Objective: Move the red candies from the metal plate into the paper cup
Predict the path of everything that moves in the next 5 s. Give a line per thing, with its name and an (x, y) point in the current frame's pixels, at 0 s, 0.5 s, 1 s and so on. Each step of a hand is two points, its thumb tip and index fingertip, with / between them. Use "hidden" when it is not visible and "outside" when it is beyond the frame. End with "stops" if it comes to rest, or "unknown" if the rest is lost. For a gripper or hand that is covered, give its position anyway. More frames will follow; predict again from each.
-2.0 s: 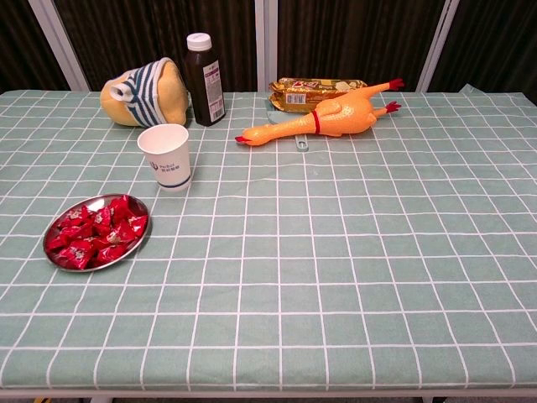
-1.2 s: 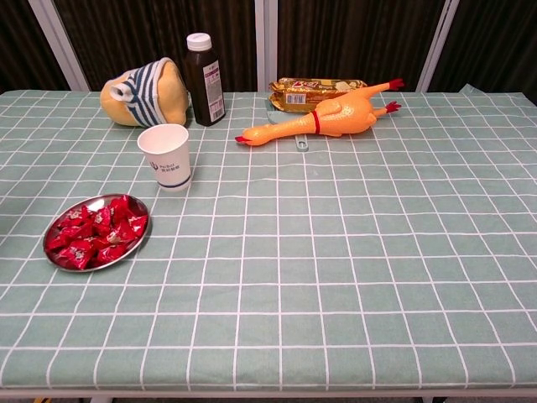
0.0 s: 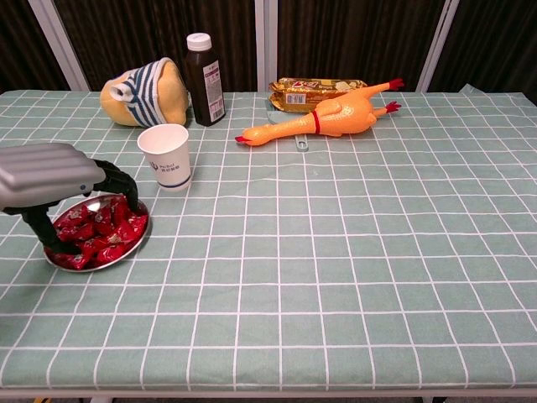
red wrapped candy: (128, 230) (122, 231) (126, 228) (128, 217) (152, 146) (195, 107) (191, 118) (188, 122) (185, 133) hidden hidden
red wrapped candy: (120, 211) (115, 212) (106, 214) (102, 206) (120, 136) (163, 100) (163, 111) (159, 115) (156, 123) (165, 149) (165, 149)
red wrapped candy: (103, 222) (102, 222) (100, 228) (102, 225) (125, 160) (169, 124) (169, 133) (167, 136) hidden hidden hidden
red wrapped candy: (74, 256) (69, 237) (20, 249) (11, 253) stops
red wrapped candy: (61, 238) (65, 230) (53, 238) stops
left robot hand: (80, 251)/(135, 210) (85, 252)/(130, 220) (96, 238)/(122, 218) (101, 224)/(117, 209) (126, 155)/(138, 139) (170, 118)/(180, 102) (170, 127)/(180, 112) (166, 130)/(176, 116) (160, 133)/(173, 126) (158, 128)/(184, 116) (46, 130)/(81, 89)

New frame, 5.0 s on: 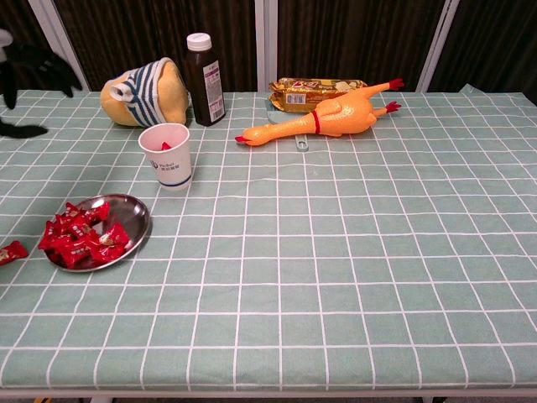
red wrapped candy: (9, 254) (9, 254) (9, 254) (9, 254) (9, 249) (13, 247) (13, 244) (51, 195) (117, 116) (163, 122) (168, 148)
left robot hand: (46, 130)/(81, 89) (4, 229)/(34, 187) (0, 252)/(48, 201) (0, 259)/(40, 210) (0, 259)/(24, 221) (13, 256)/(26, 235) (11, 253)/(19, 236) (49, 204)/(56, 186) (116, 126)/(122, 107) (162, 130)/(168, 113) (159, 122)/(185, 97)

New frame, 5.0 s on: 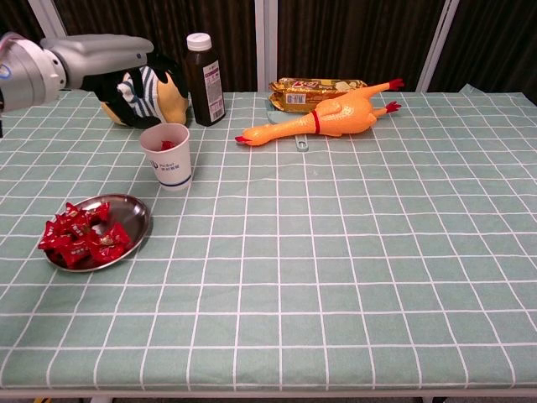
red wrapped candy: (78, 229) (78, 229) (79, 229) (81, 229) (84, 228) (87, 228) (88, 220) (99, 169) (151, 109) (164, 144) (170, 145)
red wrapped candy: (50, 236) (50, 236) (50, 236) (52, 233) (54, 232) (55, 231) stops
red wrapped candy: (95, 214) (95, 214) (95, 214) (98, 213) (103, 211) (110, 207) stops
red wrapped candy: (74, 215) (74, 215) (74, 215) (77, 212) (82, 211) (87, 212) (90, 213) (96, 216) stops
red wrapped candy: (65, 224) (65, 224) (65, 224) (67, 221) (70, 217) (74, 214) (77, 212) stops
left robot hand: (159, 122)/(185, 97) (83, 175)/(110, 145) (63, 218)/(89, 190) (69, 238)/(92, 215) (72, 242)/(91, 221) (79, 239)/(94, 221) (84, 228)/(94, 214) (96, 178)/(104, 163) (150, 118)/(156, 103) (156, 130)/(174, 115) (96, 130)/(113, 110)

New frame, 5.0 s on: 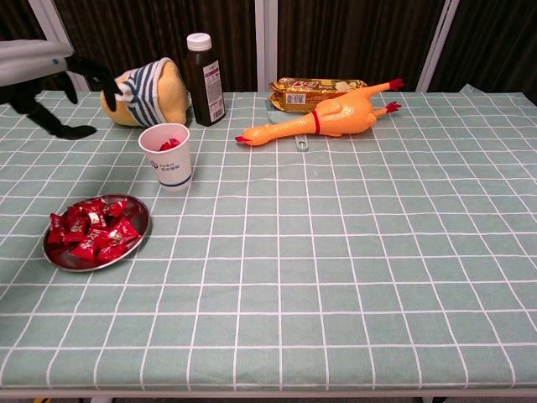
red wrapped candy: (57, 229) (57, 229) (57, 229) (63, 230) (66, 233) (68, 233) (73, 231) (70, 231) (77, 191) (130, 123) (174, 133)
red wrapped candy: (112, 208) (112, 208) (112, 208) (116, 208) (119, 208) (121, 207) stops
red wrapped candy: (96, 216) (96, 216) (96, 216) (99, 214) (103, 213) (104, 213) (106, 212) (109, 214) stops
red wrapped candy: (81, 211) (81, 211) (81, 211) (85, 211) (88, 209) (91, 209) (97, 208) stops
left robot hand: (96, 130)/(113, 110) (44, 217)/(64, 191) (46, 230)/(67, 203) (57, 236)/(77, 207) (64, 244)/(84, 214) (67, 249)/(84, 222) (68, 243)/(82, 224) (66, 242)/(77, 221) (80, 202)/(83, 182) (132, 133)/(134, 113) (169, 137)/(177, 121)

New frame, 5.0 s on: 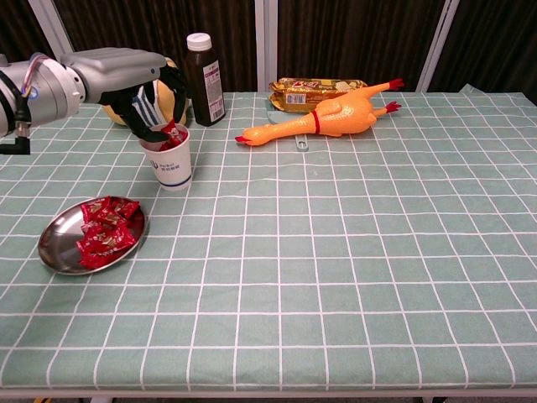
red wrapped candy: (124, 209) (124, 209) (124, 209) (124, 209) (124, 209) (122, 210) (117, 208) stops
red wrapped candy: (109, 216) (109, 216) (109, 216) (109, 216) (111, 216) (111, 217) (107, 219) (104, 220) (103, 221) (105, 210) (116, 139)
red wrapped candy: (96, 209) (96, 209) (96, 209) (96, 209) (95, 208) (93, 209) (86, 211) (83, 213) stops
left robot hand: (169, 137)/(177, 121) (131, 109)/(155, 74) (46, 157)/(64, 130) (93, 210)/(113, 190) (104, 222)/(124, 203) (105, 227)/(122, 209) (97, 227)/(112, 210) (93, 227)/(106, 212) (91, 229)/(104, 212) (94, 218)/(103, 201) (113, 149)/(117, 131)

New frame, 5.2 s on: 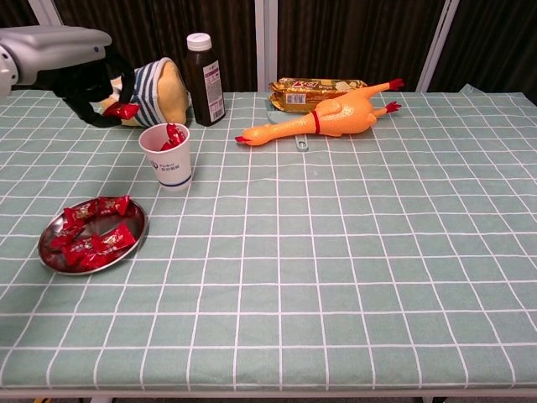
red wrapped candy: (121, 111) (150, 128) (160, 142) stops
red wrapped candy: (81, 212) (81, 212) (81, 212) (81, 212) (81, 212) (82, 212) (85, 214) (85, 216) (80, 191) (103, 155) (145, 125)
left robot hand: (120, 122)/(122, 103) (146, 134)/(151, 119) (132, 132)/(149, 112) (81, 158)/(97, 137) (76, 207)/(91, 187) (75, 220)/(91, 202) (82, 223)/(93, 207) (85, 227)/(92, 210) (82, 200)/(87, 184) (106, 164)/(108, 148) (147, 135)/(149, 119)

